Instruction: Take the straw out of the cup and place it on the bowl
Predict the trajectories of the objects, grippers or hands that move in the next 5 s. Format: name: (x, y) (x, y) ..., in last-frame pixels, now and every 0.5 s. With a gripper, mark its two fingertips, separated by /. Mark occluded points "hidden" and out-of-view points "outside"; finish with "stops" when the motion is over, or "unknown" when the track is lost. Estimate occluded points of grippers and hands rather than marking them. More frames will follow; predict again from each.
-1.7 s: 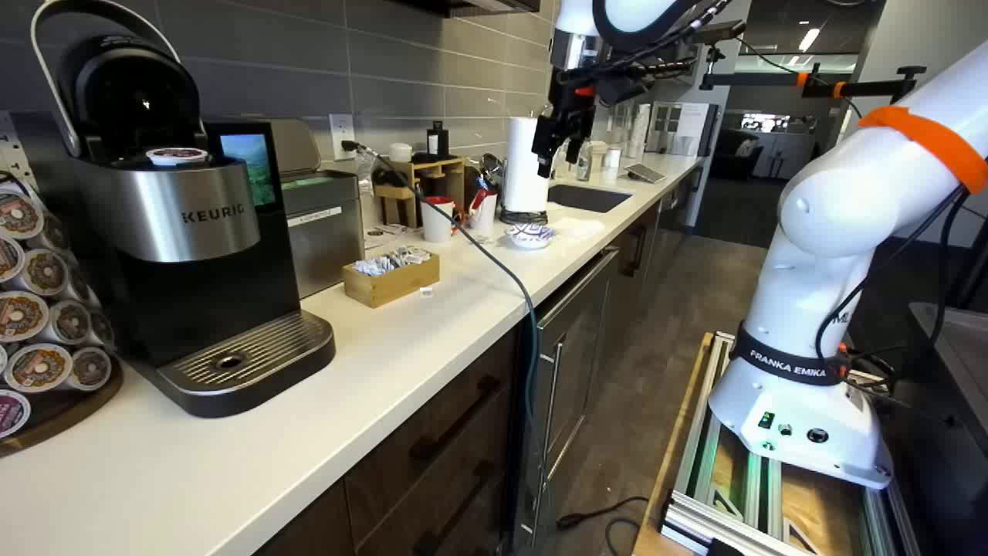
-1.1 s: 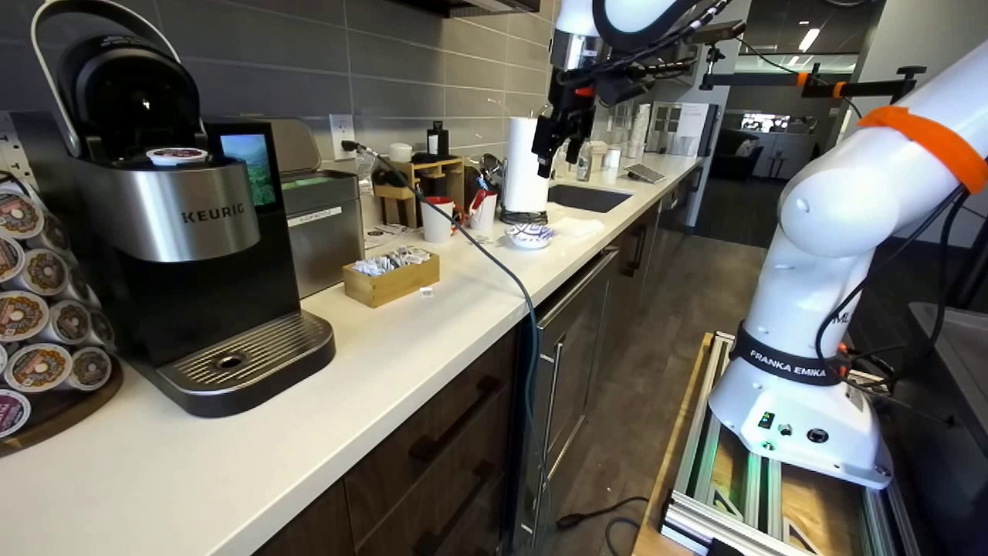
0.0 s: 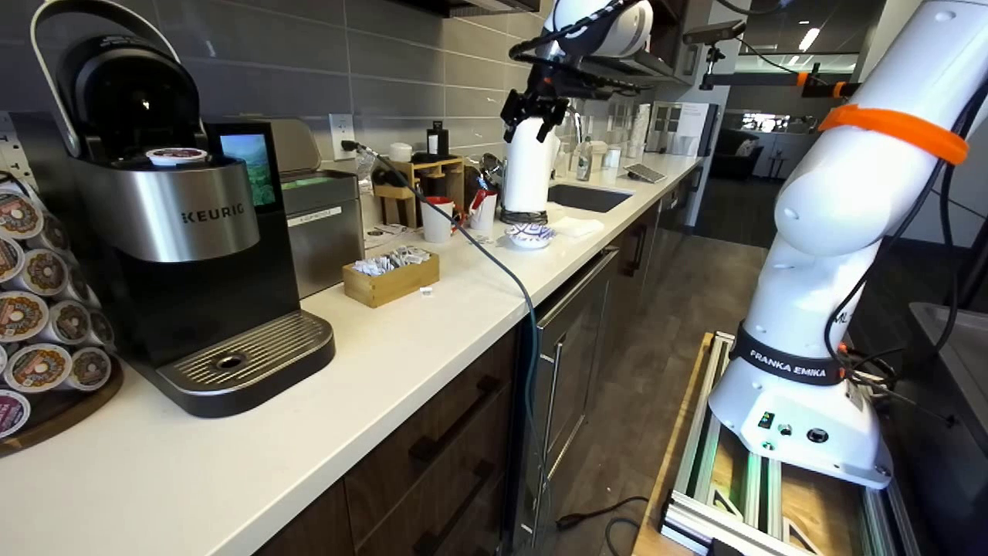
gripper: (538, 141)/(508, 142) (509, 139)/(480, 140) (508, 138)/(479, 139) (502, 141)/(474, 143) (486, 160)/(461, 163) (476, 178)/(452, 181) (477, 181)/(452, 184) (476, 192)/(447, 192) (476, 192)/(446, 191) (468, 194)/(445, 192) (458, 196)/(453, 195)

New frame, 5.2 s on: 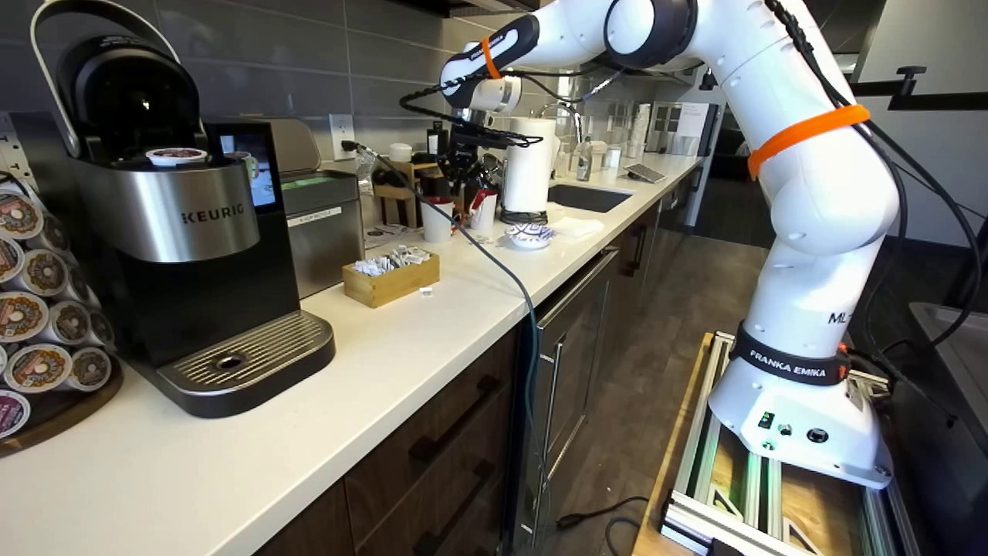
thin dark straw: (442, 212) (442, 206) (451, 188) (467, 181) (503, 193) (527, 202) (540, 196) (536, 192) (531, 196) (527, 205) (526, 210)
gripper: (457, 196)/(454, 195) (455, 190)/(454, 190) (464, 173)/(463, 173) (481, 167)/(480, 167) (518, 179)/(517, 178) (543, 188)/(542, 188) (552, 179)/(551, 179) (542, 169)/(541, 169) (527, 178)/(526, 179) (524, 186)/(523, 187) (520, 195)/(519, 196)

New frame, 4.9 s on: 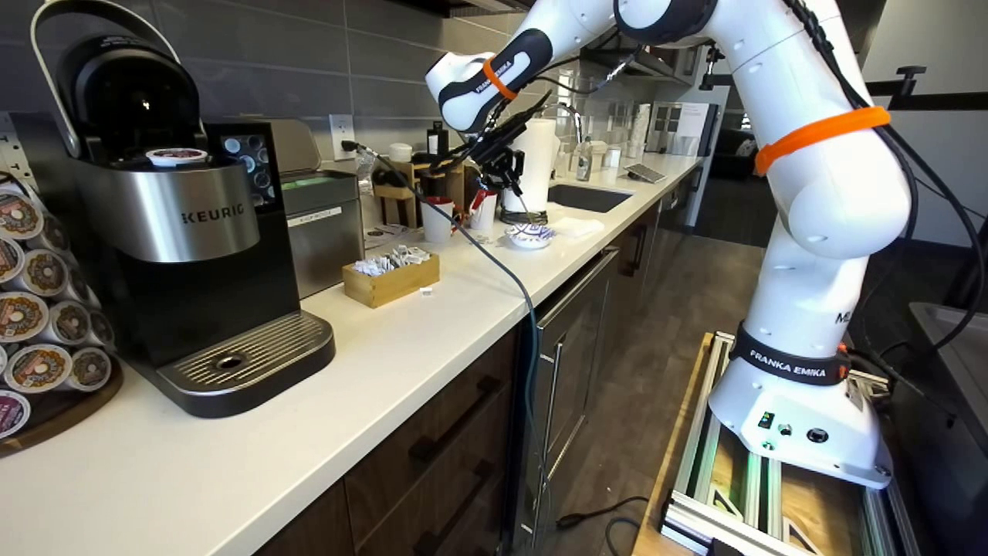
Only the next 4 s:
thin dark straw: (526, 208) (525, 214) (525, 217) (526, 226) stops
gripper: (521, 193)/(520, 194) (520, 198)/(519, 199) (517, 201)/(516, 202) (523, 202)/(518, 208) (526, 193)/(509, 213) (518, 198)/(495, 218) (506, 193)/(483, 206) (496, 180)/(477, 191) (502, 184)/(482, 185)

